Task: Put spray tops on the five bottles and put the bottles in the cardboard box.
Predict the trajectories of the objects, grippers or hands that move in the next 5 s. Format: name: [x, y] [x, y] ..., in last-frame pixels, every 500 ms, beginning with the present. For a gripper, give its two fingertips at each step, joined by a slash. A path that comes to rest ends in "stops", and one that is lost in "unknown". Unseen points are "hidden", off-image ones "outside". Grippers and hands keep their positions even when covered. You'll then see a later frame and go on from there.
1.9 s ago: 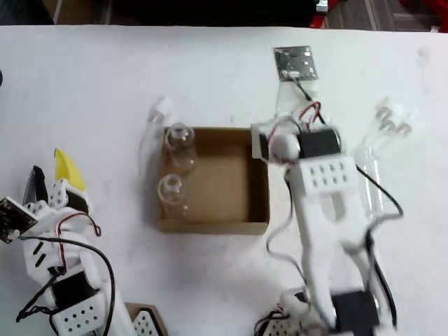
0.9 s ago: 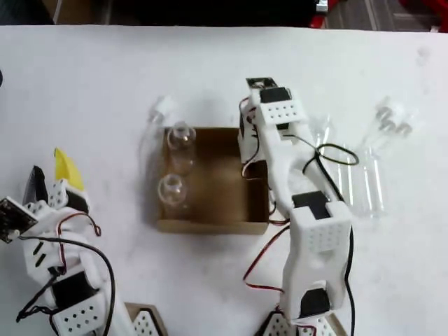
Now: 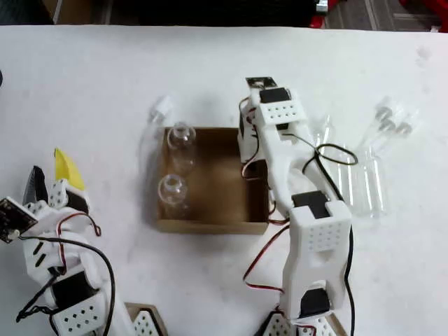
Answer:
cardboard box: [213, 180] [216, 178] [221, 176] [234, 171] stops
clear plastic bottle: [182, 146] [184, 144] [188, 142] [203, 136] [202, 136] [202, 136] [200, 135] [197, 134] [195, 133] [199, 134] [201, 134]
clear plastic bottle: [174, 195] [176, 194] [181, 191] [194, 185] stops
right gripper: [260, 157]/[269, 155] [264, 154]/[272, 152] [269, 151]/[278, 150] [280, 147]/[290, 146] [277, 144]/[294, 143] [267, 128]/[286, 127] [251, 136]/[269, 133] [235, 143]/[252, 139] [223, 151]/[240, 145] [230, 159]/[246, 153] [277, 141]/[294, 138]

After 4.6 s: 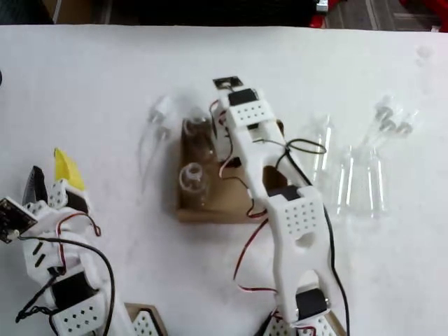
clear plastic bottle: [319, 150] [319, 150] [319, 150] [319, 150] [319, 150] [318, 151] [316, 152] [319, 147] [325, 138] [289, 141] [256, 145]
clear plastic bottle: [342, 181] [342, 181] [342, 181] [342, 181] [342, 181] [342, 181] [342, 181] [339, 180] [334, 179] stops
left gripper: [36, 166]/[57, 148] [36, 166]/[57, 148] [36, 166]/[57, 148] [60, 159]/[84, 147] [66, 158]/[91, 147] stops
right gripper: [232, 161]/[248, 155] [288, 136]/[306, 134] [345, 110]/[364, 113] [336, 107]/[356, 110] [319, 114]/[340, 116] [318, 119]/[335, 120] [320, 122]/[334, 124] [321, 116]/[335, 118] [322, 102]/[337, 104] [283, 104]/[299, 102] [249, 108]/[264, 106]

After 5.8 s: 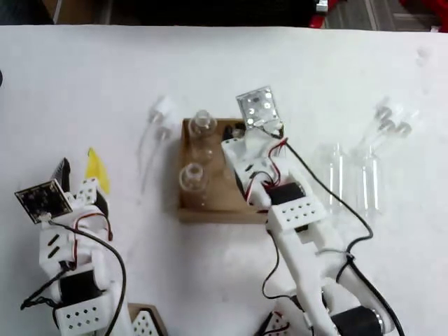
clear plastic bottle: [333, 178] [333, 178] [333, 178] [333, 178] [333, 178] [333, 178] [337, 173] [336, 164] [305, 157] [276, 152] [269, 136]
right gripper: [228, 126]/[241, 123] [227, 127]/[240, 124] [265, 107]/[293, 105] [327, 95]/[357, 99] [333, 122]/[359, 128] [325, 144]/[346, 148] [333, 136]/[349, 139] [337, 121]/[353, 124] [303, 111]/[319, 111] [275, 107]/[288, 106] [269, 89]/[281, 88]

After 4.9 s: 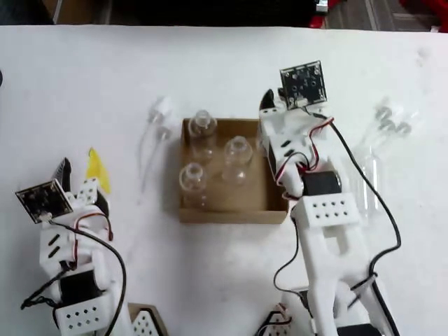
clear plastic bottle: [368, 182] [368, 182] [368, 182] [368, 182] [368, 182] [368, 182] [368, 182] [370, 182] [385, 172] [366, 177] [325, 168]
right gripper: [270, 89]/[282, 88] [265, 88]/[277, 87] [262, 93]/[274, 92] [263, 91]/[289, 88] [315, 84]/[342, 87] [355, 109]/[380, 115] [359, 141]/[380, 148] [362, 151]/[377, 156] [385, 128]/[399, 134] [364, 128]/[380, 132] [321, 120]/[338, 121]

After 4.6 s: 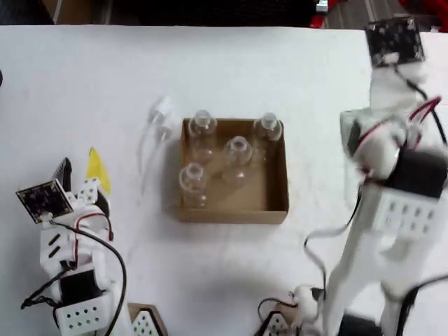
clear plastic bottle: [360, 178] [317, 165] [281, 156] [273, 167] [270, 177] [270, 185] [271, 191] stops
left gripper: [67, 158]/[92, 147] [67, 158]/[92, 147] [67, 158]/[92, 147] [67, 158]/[92, 147] [67, 158]/[92, 147] [67, 158]/[92, 147] [67, 158]/[92, 147] [57, 161]/[82, 149] [63, 147]/[91, 141] [85, 121]/[118, 126] [120, 109]/[146, 113]
right gripper: [357, 129]/[374, 133] [312, 117]/[329, 118] [275, 112]/[292, 110] [265, 130]/[282, 129] [262, 147]/[280, 146] [263, 163]/[282, 161] [265, 170]/[289, 166] [286, 161]/[314, 157] [312, 160]/[339, 161] [334, 171]/[356, 178] [337, 171]/[358, 178]

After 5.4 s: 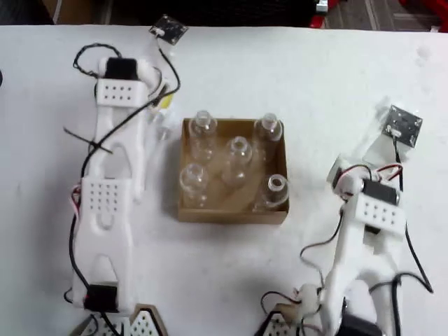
white spray top with tube: [155, 123] hidden hidden hidden hidden hidden hidden hidden hidden hidden [167, 38]
white spray top with tube: [160, 141] [164, 139] [166, 137] [166, 137] [166, 137] [166, 136] [166, 135] [166, 134] hidden hidden hidden
left gripper: [149, 100]/[168, 102] [150, 106]/[168, 111] [150, 110]/[167, 116] [146, 113]/[162, 128] [144, 115]/[165, 136] [149, 115]/[169, 132] [148, 113]/[160, 123] [136, 102]/[146, 110] [137, 78]/[151, 83] [149, 46]/[169, 50] [158, 21]/[183, 23]

